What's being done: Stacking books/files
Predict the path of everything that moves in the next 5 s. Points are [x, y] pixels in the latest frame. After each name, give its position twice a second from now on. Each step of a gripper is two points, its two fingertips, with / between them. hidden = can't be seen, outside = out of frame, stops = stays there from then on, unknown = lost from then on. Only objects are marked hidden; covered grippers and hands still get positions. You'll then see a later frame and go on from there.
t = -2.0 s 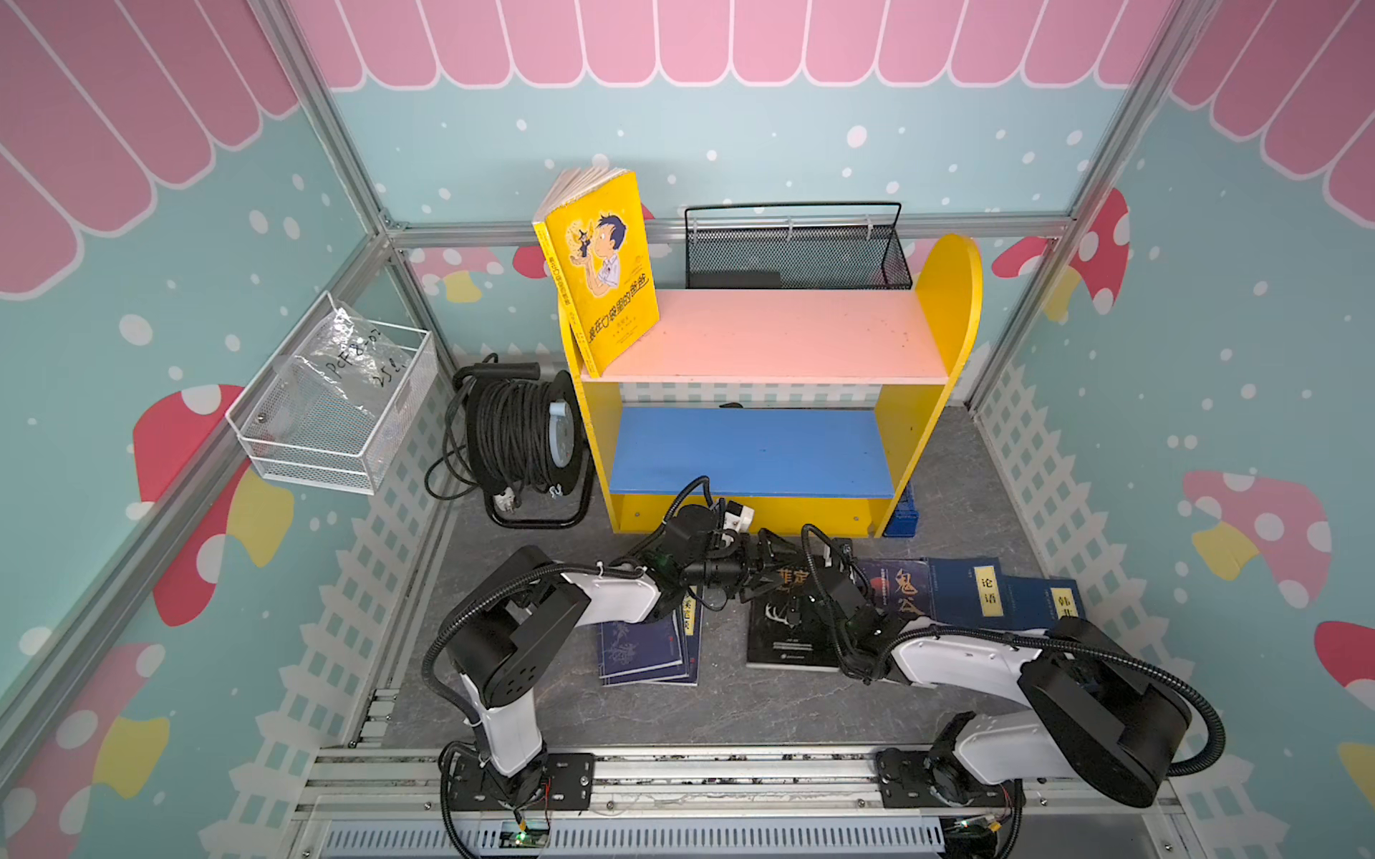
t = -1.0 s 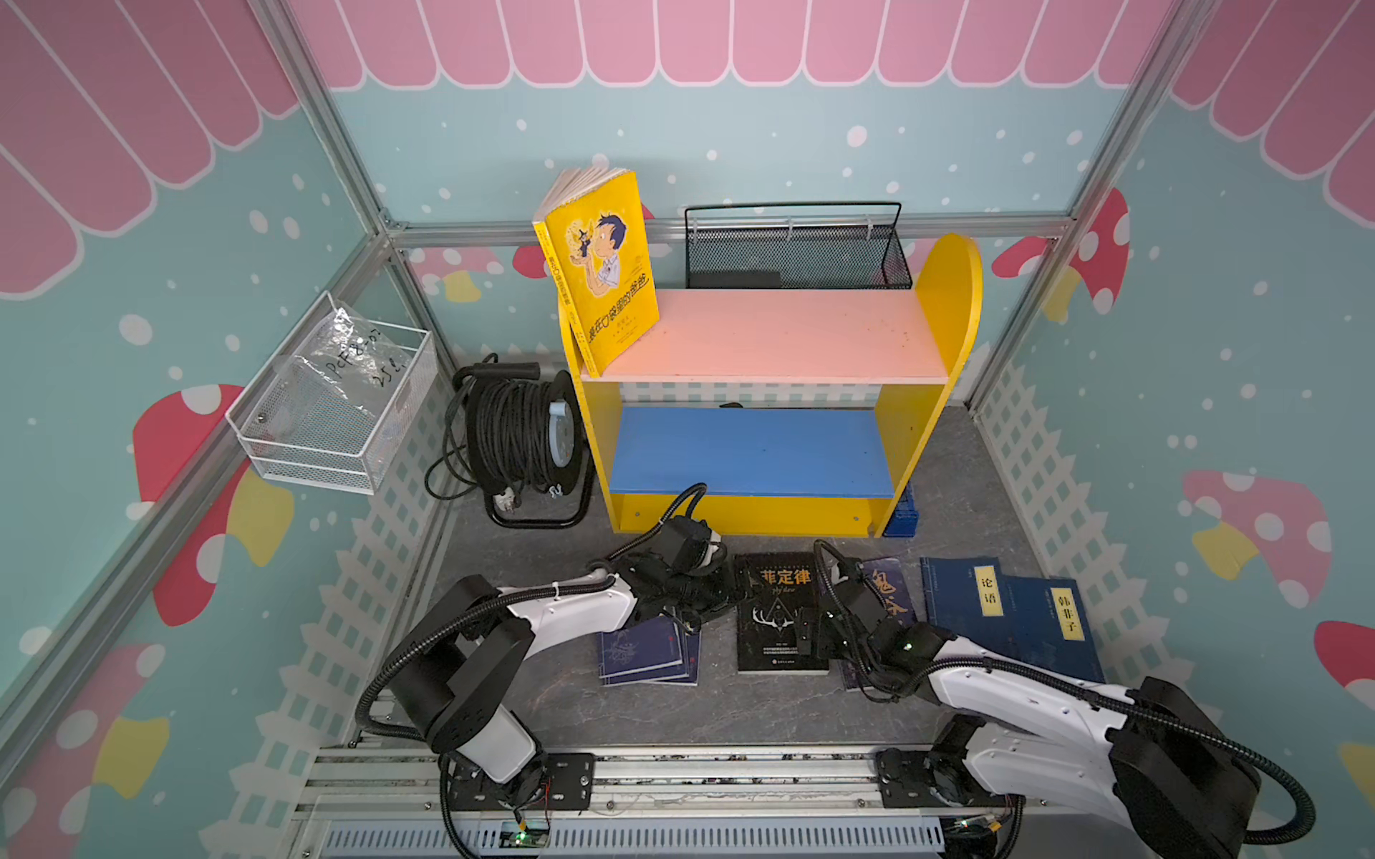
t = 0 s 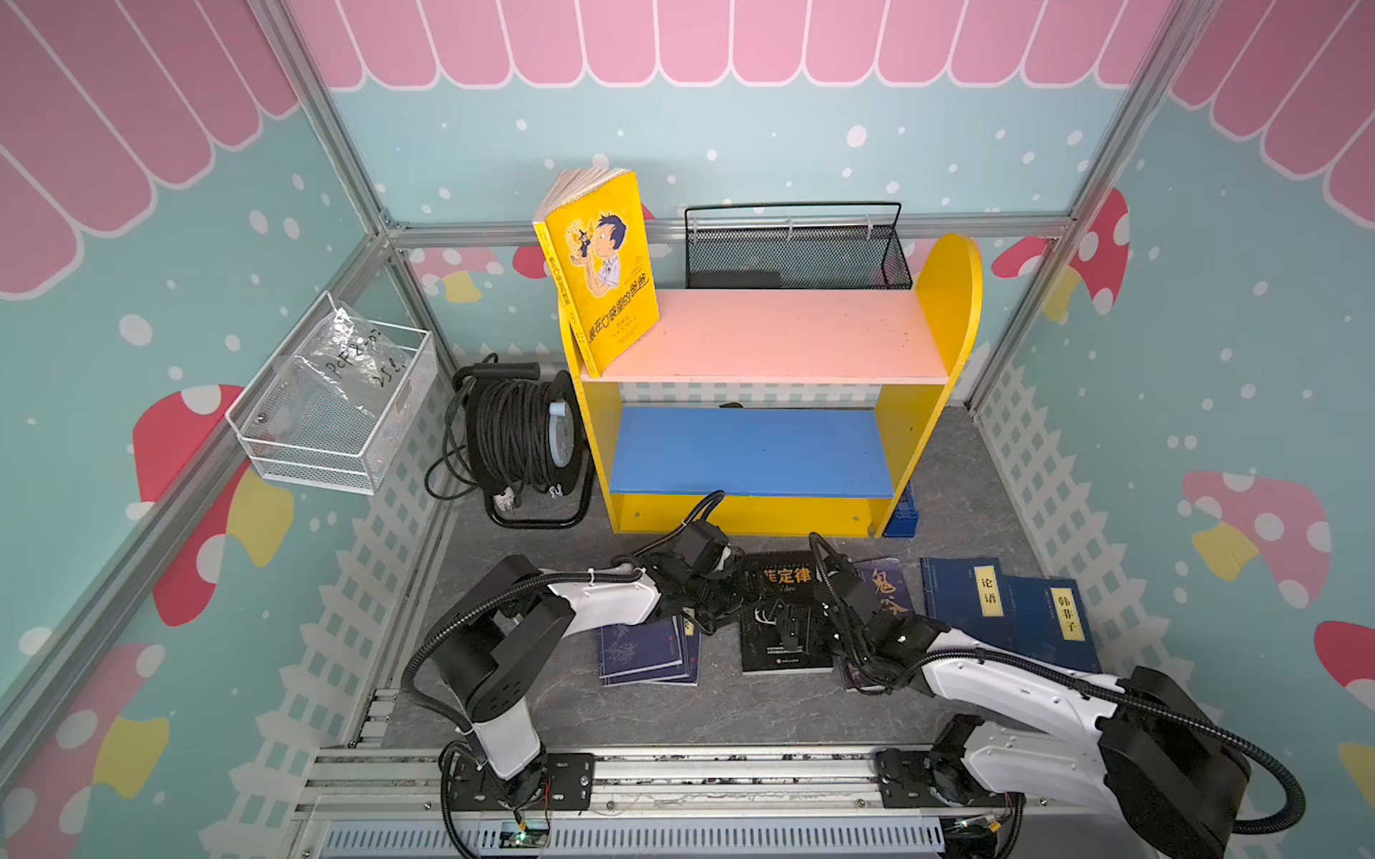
black book with orange title: [786, 610] [777, 608] [777, 594] [784, 586] [785, 585] [776, 592] [769, 599] [771, 597] [780, 576] [782, 567] [782, 584]
robot's left gripper: [738, 617]/[779, 595] [734, 615]/[773, 593] [738, 601]/[771, 575] [754, 598]/[776, 566] [757, 591]/[775, 561] [765, 593]/[780, 565] [763, 604]/[778, 589] [764, 594]/[769, 592] [773, 572]/[777, 570] [776, 564]/[780, 561] [758, 587]/[763, 584]
robot's right gripper: [778, 622]/[826, 626] [771, 636]/[817, 642] [767, 625]/[811, 629] [755, 624]/[795, 627] [754, 629]/[789, 630] [756, 636]/[786, 638] [747, 653]/[771, 651] [750, 651]/[772, 652] [758, 626]/[785, 628] [778, 609]/[810, 613] [803, 586]/[844, 599]

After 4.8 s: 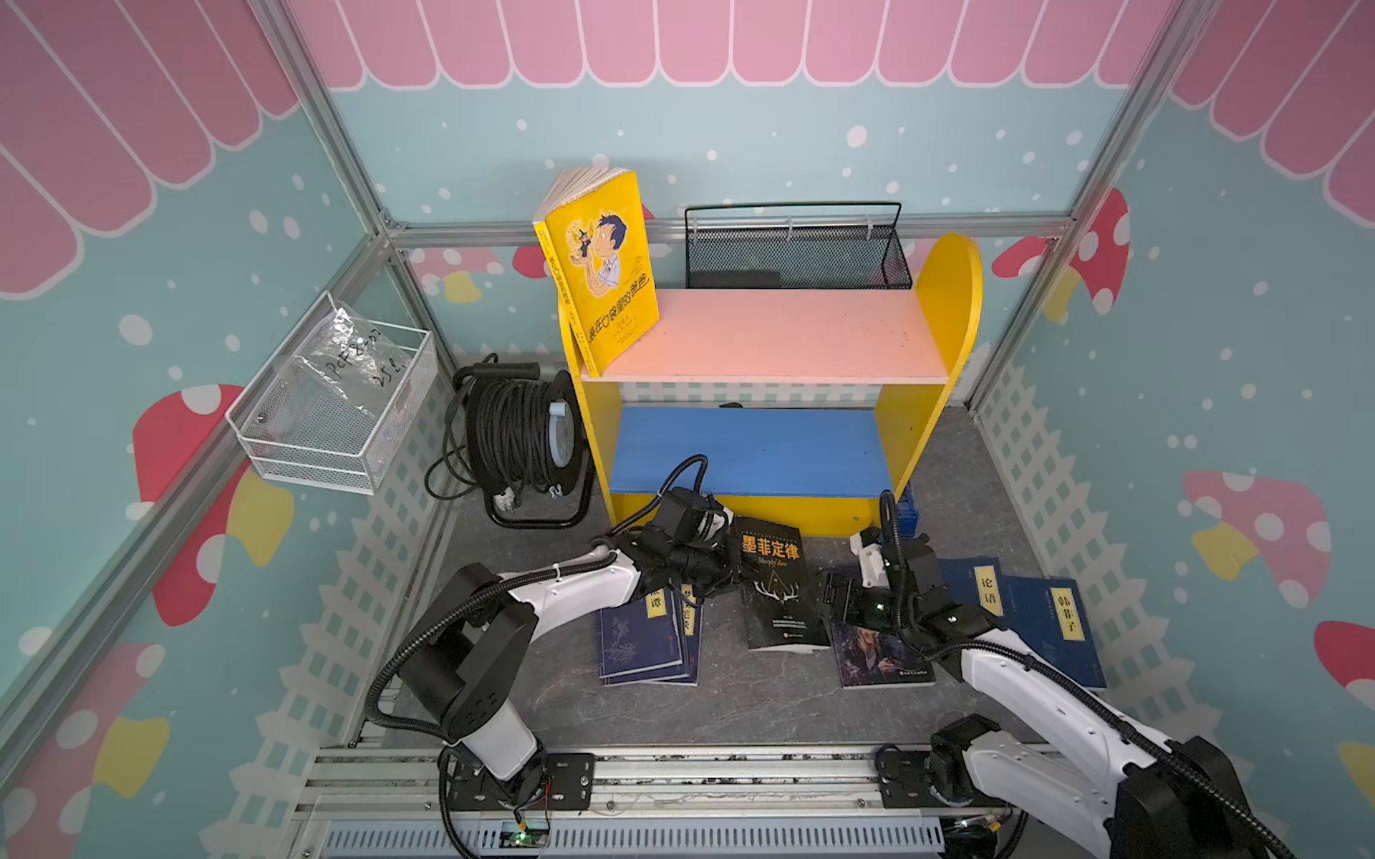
black book with orange title: [780, 582] [785, 588] [790, 594] [779, 586] [735, 472] [696, 329] [650, 246] [618, 238] [603, 248] [600, 255] [602, 263]
robot's left gripper: [760, 578]/[765, 575] [754, 594]/[767, 585] [769, 587]/[772, 585] [762, 582]/[767, 580] [707, 470]/[714, 471] [673, 340]/[681, 342] [632, 256]/[640, 257] [603, 269]/[611, 269] [594, 276]/[602, 275] [592, 279]/[600, 278] [580, 290]/[599, 288]
robot's right gripper: [800, 590]/[840, 601] [793, 582]/[833, 594] [789, 576]/[825, 586] [799, 555]/[838, 566] [801, 439]/[834, 431] [777, 375]/[804, 337] [734, 338]/[757, 298] [652, 325]/[671, 291] [644, 312]/[667, 280] [615, 334]/[639, 305] [615, 332]/[640, 304]

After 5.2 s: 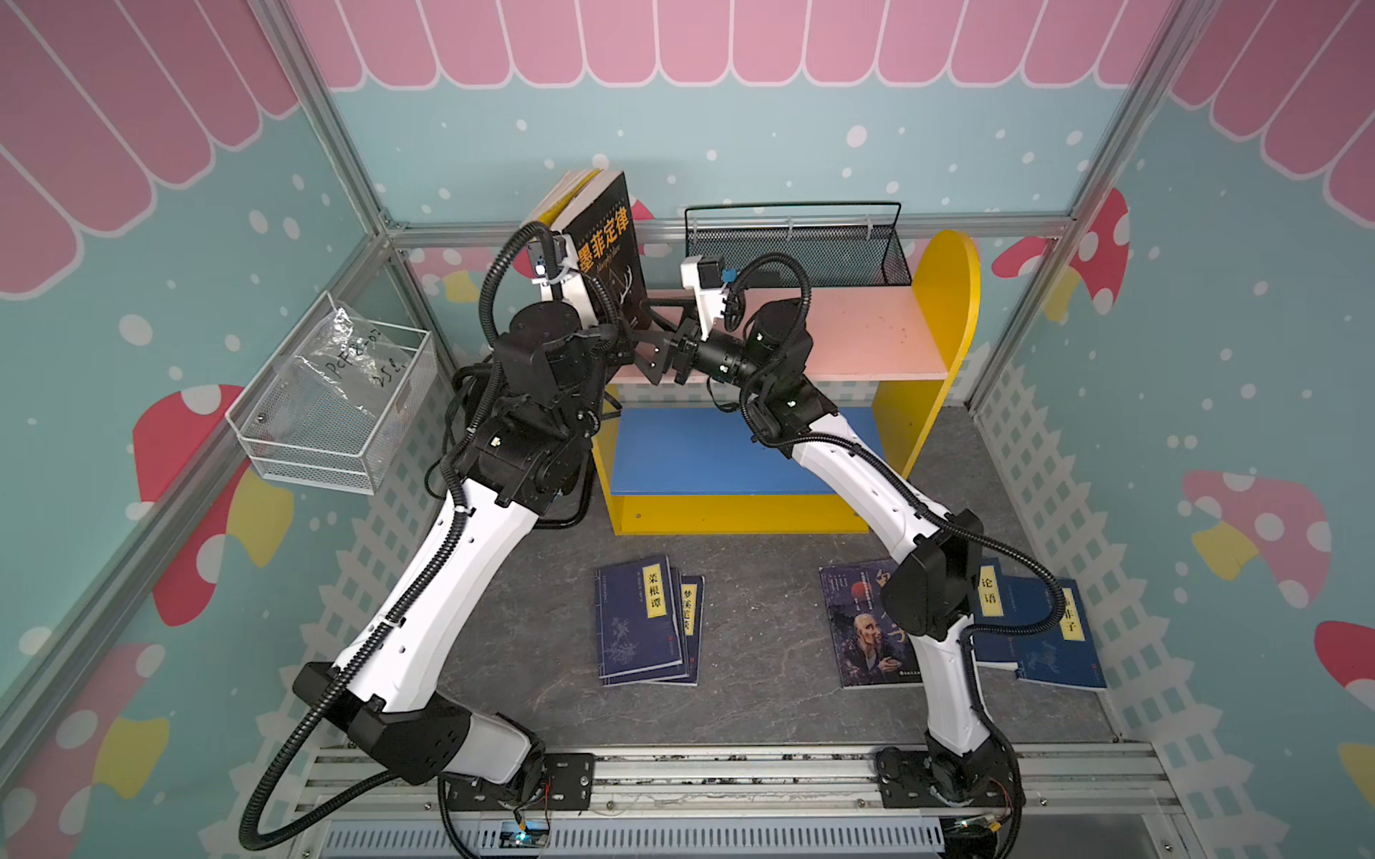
robot's left gripper: [572, 290]/[609, 286] [532, 290]/[594, 279] [435, 310]/[507, 285] [465, 324]/[536, 305] [467, 332]/[538, 312] [472, 337]/[542, 318] [491, 339]/[558, 321] [505, 342]/[571, 326] [506, 341]/[572, 326] [534, 349]/[598, 340] [633, 434]/[686, 427]
robot's right gripper: [615, 333]/[640, 304] [610, 333]/[636, 304] [597, 334]/[624, 305] [593, 356]/[623, 314] [583, 363]/[617, 319] [583, 360]/[620, 316] [587, 360]/[622, 314] [595, 353]/[631, 309] [599, 366]/[632, 317] [630, 388]/[666, 335] [725, 455]/[770, 409]

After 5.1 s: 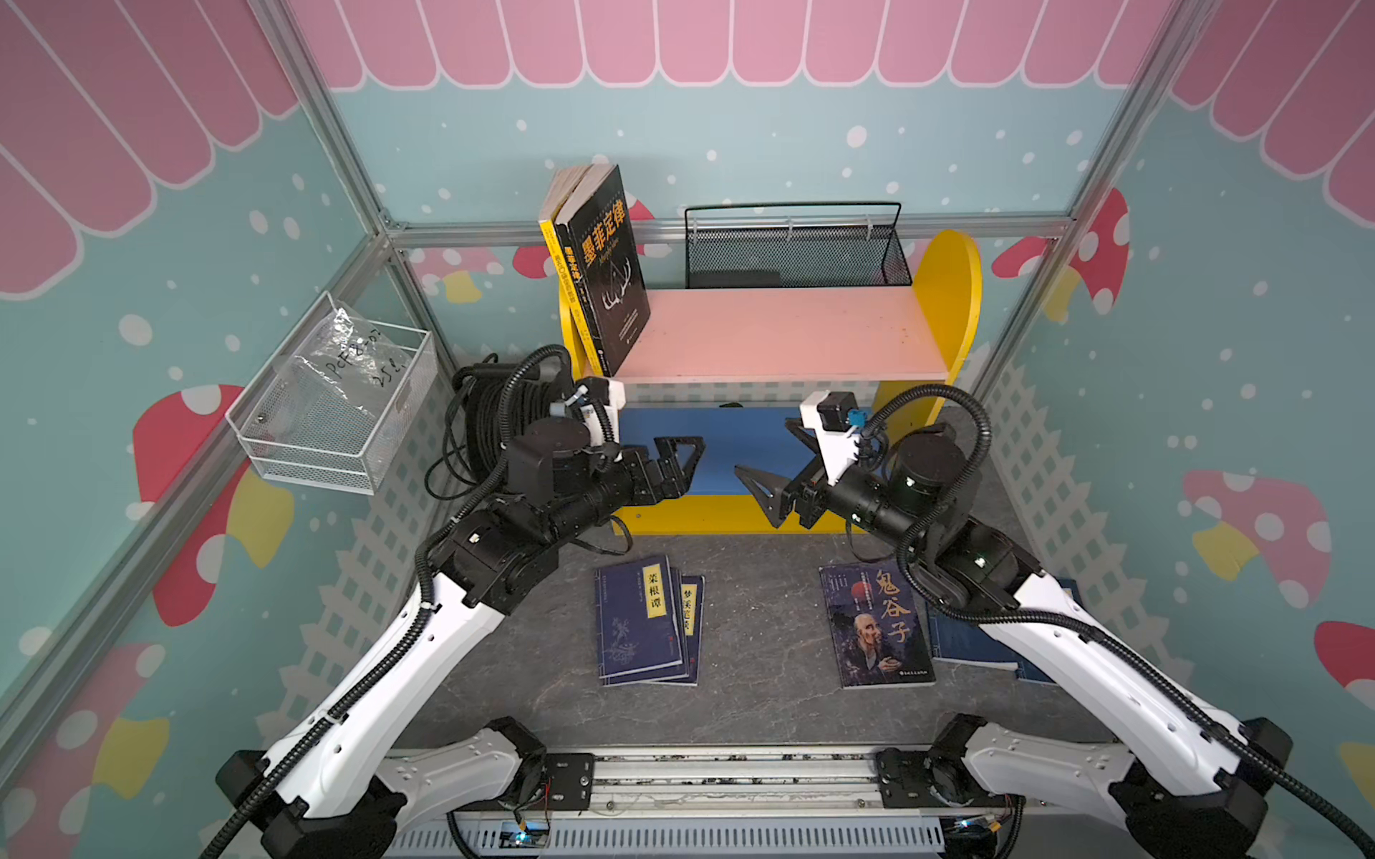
purple book with portrait cover: [874, 623] [874, 623] [874, 623] [874, 623] [874, 623] [874, 623] [862, 628] [833, 627] [803, 625] stops
robot's left gripper: [648, 448]/[700, 442] [705, 513]/[752, 507] [728, 546]/[775, 543] [720, 540]/[767, 537] [724, 559]/[770, 555] [728, 579]/[774, 575] [726, 582]/[772, 577] [742, 600]/[787, 591] [758, 607]/[803, 598] [752, 617]/[798, 607] [758, 622]/[803, 614]
robot's right gripper: [737, 466]/[783, 423] [790, 540]/[845, 538] [855, 590]/[911, 605] [860, 606]/[914, 620] [846, 597]/[890, 614] [863, 565]/[915, 581] [853, 606]/[902, 621] [836, 614]/[879, 634] [804, 608]/[846, 624] [836, 626]/[884, 646] [817, 616]/[861, 634]

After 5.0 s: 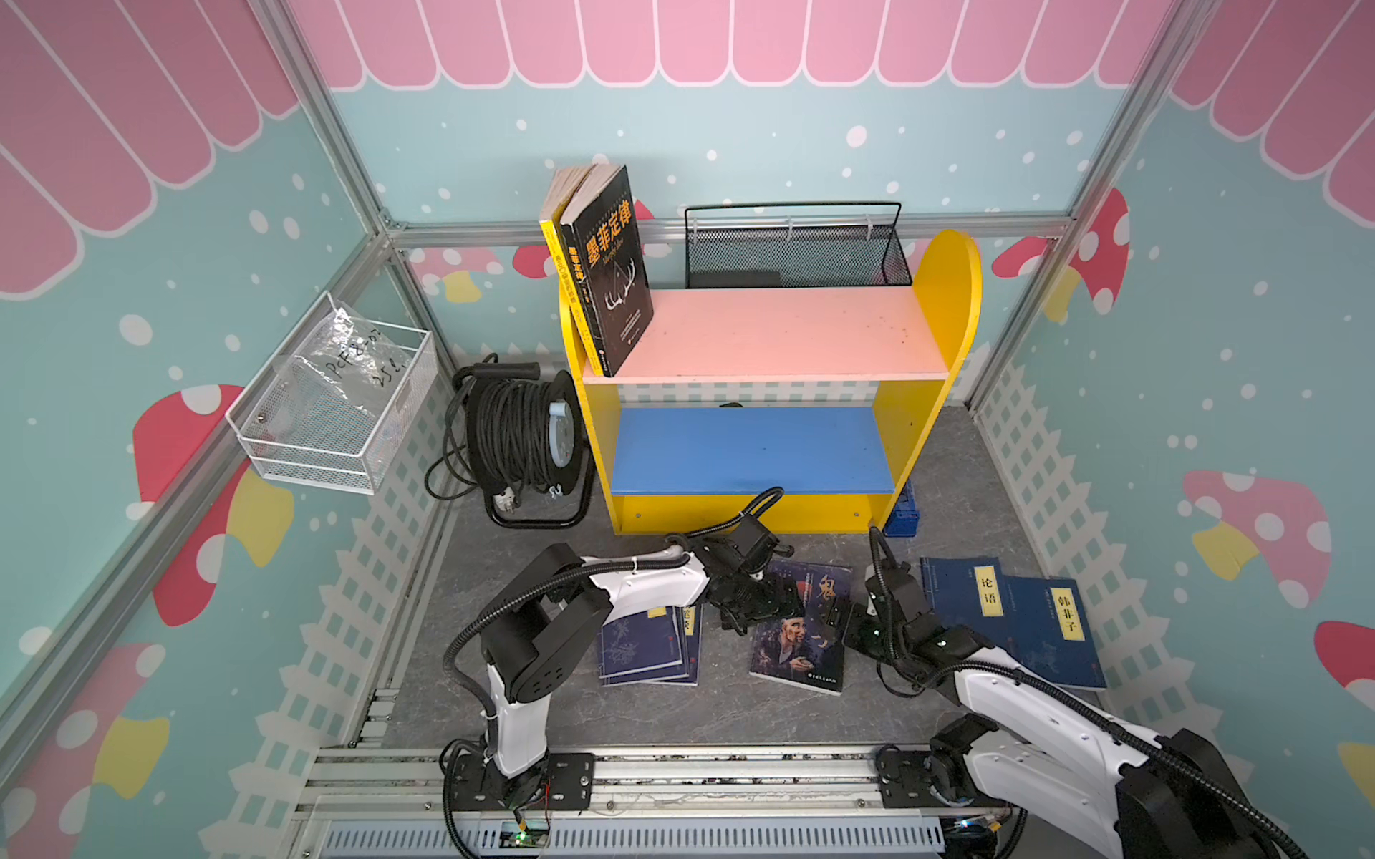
purple book with portrait cover: [801, 625] [812, 618] [823, 613] [794, 607] [755, 600] [749, 599] [750, 599] [752, 594] [752, 587] [747, 582] [742, 582]
robot's left gripper: [759, 622]/[804, 614] [769, 620]/[808, 607] [793, 603]/[823, 582] [819, 583]/[841, 563] [746, 586]/[787, 577] [707, 597]/[752, 594] [709, 598]/[754, 595] [714, 598]/[758, 595] [718, 600]/[751, 579] [741, 568]/[763, 546] [724, 588]/[742, 573]
robot's right gripper: [815, 616]/[858, 634] [807, 609]/[847, 628] [807, 607]/[841, 628] [802, 613]/[835, 634] [808, 594]/[851, 610] [790, 596]/[820, 602] [778, 600]/[798, 604] [777, 588]/[789, 590] [776, 577]/[786, 579] [755, 576]/[764, 578] [752, 578]/[761, 580]

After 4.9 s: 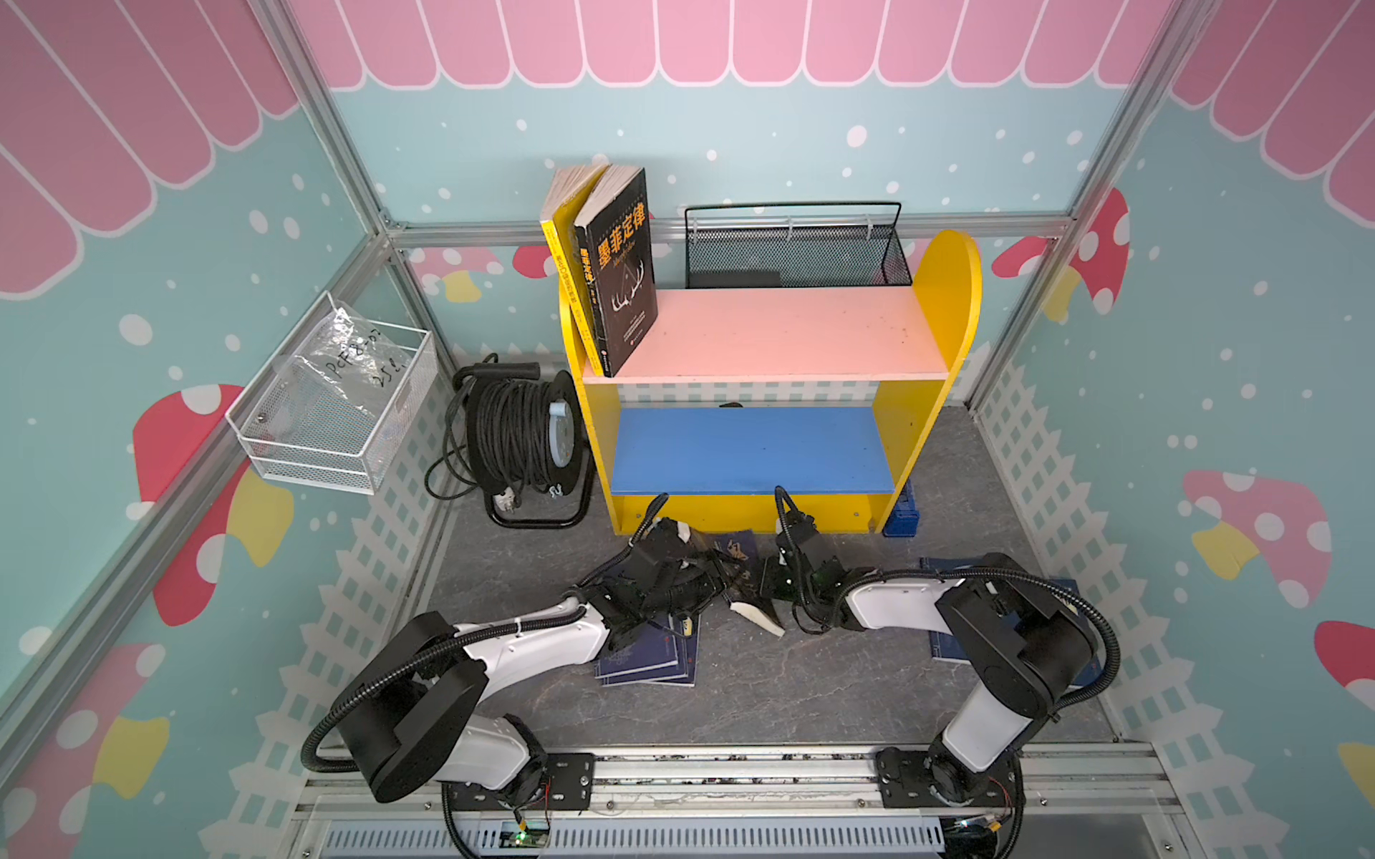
purple book with portrait cover: [743, 582] [735, 580] [746, 569] [737, 417] [736, 323] [689, 237] [653, 244] [623, 275] [620, 278] stops
robot's left gripper: [726, 585]/[747, 566] [722, 596]/[726, 593] [728, 586]/[733, 584] [707, 470]/[713, 471] [711, 362]/[719, 363] [677, 289]/[686, 290] [655, 321]/[663, 321] [623, 324]/[631, 323] [623, 333]/[635, 330] [609, 342]/[645, 335] [585, 345]/[640, 336]
robot's right gripper: [752, 578]/[761, 580] [750, 578]/[761, 580] [742, 527]/[783, 533] [787, 409]/[840, 414] [786, 349]/[853, 337] [740, 303]/[804, 286] [704, 265]/[759, 249] [667, 305]/[709, 292] [658, 303]/[698, 291] [653, 300]/[692, 289] [649, 302]/[687, 291]

